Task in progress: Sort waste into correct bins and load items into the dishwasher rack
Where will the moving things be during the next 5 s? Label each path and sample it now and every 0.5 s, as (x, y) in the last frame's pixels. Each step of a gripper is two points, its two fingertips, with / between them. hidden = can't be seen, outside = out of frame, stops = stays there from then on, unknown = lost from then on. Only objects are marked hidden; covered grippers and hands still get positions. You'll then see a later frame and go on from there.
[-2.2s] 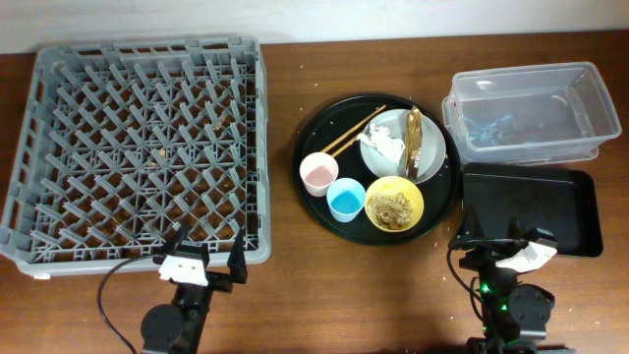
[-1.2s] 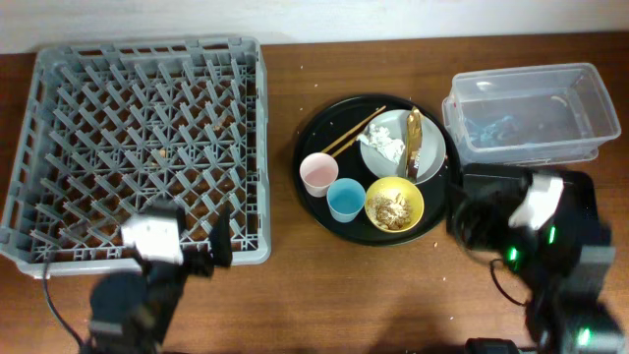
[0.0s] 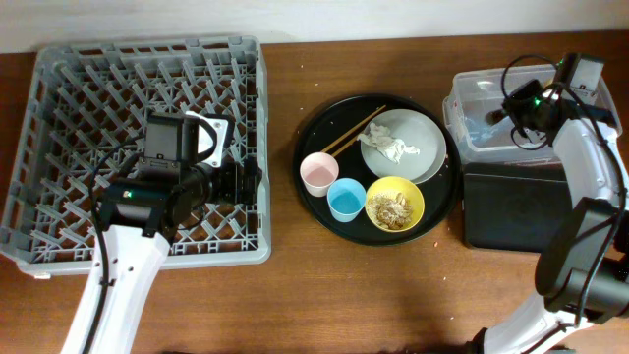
gold wrapper: (511, 110) (512, 116) (514, 123) (519, 130) stops
crumpled white napkin: (388, 144) hidden hidden (493, 113) (493, 113) (493, 113) hidden (493, 113) (493, 113) (493, 113) hidden
blue cup: (346, 200) (347, 200) (347, 201) (346, 201) (345, 189) (303, 169) (251, 156) (202, 188) (181, 205) stops
pink cup: (318, 174) (318, 174) (318, 174) (318, 174) (318, 174) (319, 175) (319, 175) (319, 175) (319, 175) (319, 163) (278, 156)
left gripper: (258, 162)/(258, 199) (258, 162)/(258, 199) (258, 162)/(258, 199) (258, 162)/(258, 199) (252, 145)/(249, 174) (264, 152)/(265, 169) (253, 156)/(257, 167) (212, 177)/(195, 199) (190, 174)/(168, 201) (220, 151)/(214, 170) (231, 147)/(235, 160)
right gripper: (490, 116)/(499, 121) (426, 136)/(440, 140) (378, 157)/(394, 162) (357, 181)/(368, 190) (355, 178)/(364, 190) (334, 148)/(340, 162) (348, 122)/(351, 138) (367, 136)/(373, 154) (342, 156)/(350, 170) (331, 149)/(341, 169) (346, 134)/(356, 159)

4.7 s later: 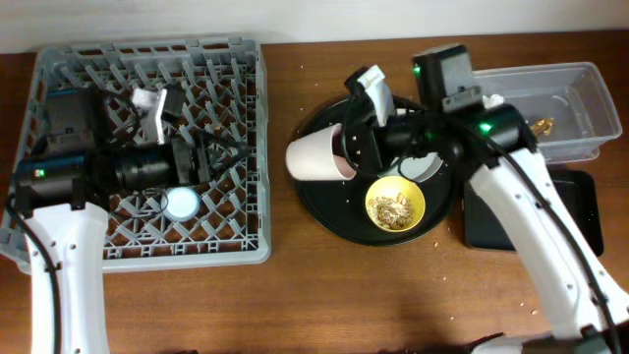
pink cup: (319, 154) (251, 157) (187, 172) (130, 207) (129, 206) (128, 205) stops
yellow bowl: (394, 204) (394, 204) (394, 204) (394, 204) (438, 193) (483, 182) (495, 178) (429, 188) (350, 204) (356, 207) (357, 208)
food scraps: (391, 210) (391, 210) (391, 210) (391, 210) (440, 215) (489, 219) (509, 220) stops
left gripper: (242, 144)/(244, 157) (224, 149)/(228, 162) (193, 161)/(189, 180) (143, 183)/(114, 215) (183, 172)/(166, 198) (223, 162)/(218, 181) (239, 157)/(239, 174) (239, 157)/(239, 174) (267, 147)/(265, 168) (315, 136)/(316, 156) (335, 140)/(342, 153)
right gripper: (336, 141)/(347, 166) (353, 130)/(362, 155) (366, 131)/(374, 154) (371, 150)/(379, 170) (422, 160)/(432, 180) (474, 169)/(485, 190) (491, 172)/(504, 193) (417, 178)/(427, 196) (361, 168)/(363, 184) (413, 142)/(407, 162) (414, 142)/(408, 162)

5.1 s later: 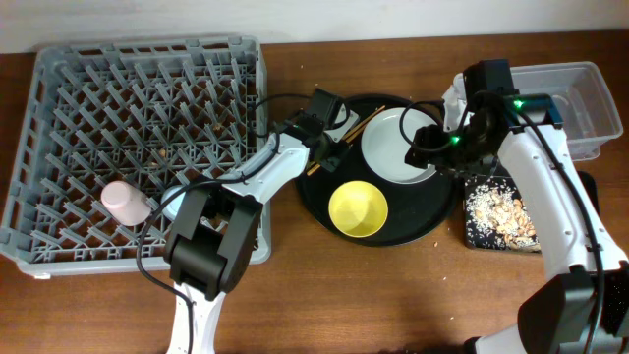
yellow bowl: (358, 208) (360, 209) (362, 210) (369, 213) (375, 216) (375, 216) (374, 216) (374, 218) (374, 218) (315, 199) (169, 152)
wooden chopstick: (345, 137) (343, 138) (342, 138) (294, 142) (247, 146) (246, 148) (246, 148) hidden (244, 160) hidden (245, 160)
wooden chopstick: (345, 142) (344, 142) (344, 143) (340, 150) (335, 158) (335, 158) (335, 156) (278, 137) (239, 143) hidden (255, 160)
pale grey plate: (403, 146) (402, 146) (401, 145) (396, 143) (390, 141) (390, 141) (390, 141) (392, 147) stops
left gripper: (336, 141)/(343, 154) (335, 142)/(342, 151) (335, 142)/(340, 148) (289, 148)/(296, 152) (244, 155)/(252, 155) (336, 155)/(357, 175) (337, 148)/(346, 155) (276, 134)/(285, 137) (273, 150)/(277, 162) (282, 149)/(280, 174) (159, 128)/(166, 141)
right gripper: (414, 142)/(408, 162) (414, 142)/(408, 162) (414, 142)/(408, 162) (414, 142)/(408, 162) (414, 142)/(408, 162) (414, 142)/(408, 162) (414, 142)/(408, 162) (414, 142)/(408, 162) (413, 142)/(407, 162) (429, 140)/(421, 160) (471, 137)/(462, 156)

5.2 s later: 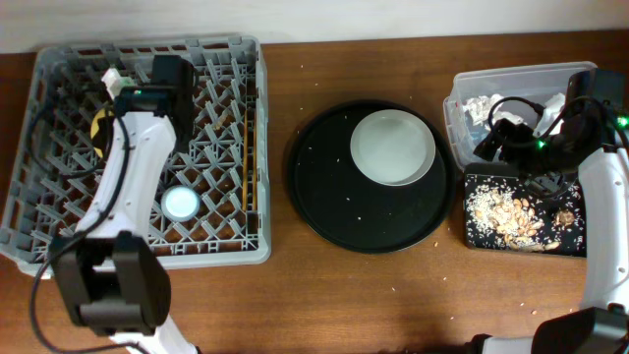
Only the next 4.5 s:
yellow bowl: (110, 133) hidden hidden hidden (161, 159) stops
pale grey plate: (392, 147) (392, 147) (353, 133) (255, 99) hidden hidden (101, 148) stops
left gripper: (110, 120)/(120, 128) (189, 114)/(191, 130) (234, 105)/(234, 124) (230, 92)/(234, 105) (110, 121)/(132, 126) (133, 169)/(184, 171) (148, 224)/(212, 224) (164, 227)/(222, 226) stops
right gripper: (487, 136)/(478, 154) (487, 136)/(478, 154) (487, 136)/(478, 154) (487, 136)/(478, 154) (487, 136)/(478, 154) (487, 136)/(478, 154) (488, 136)/(478, 154) (481, 153)/(484, 168) (441, 223)/(497, 215) (435, 221)/(490, 209)

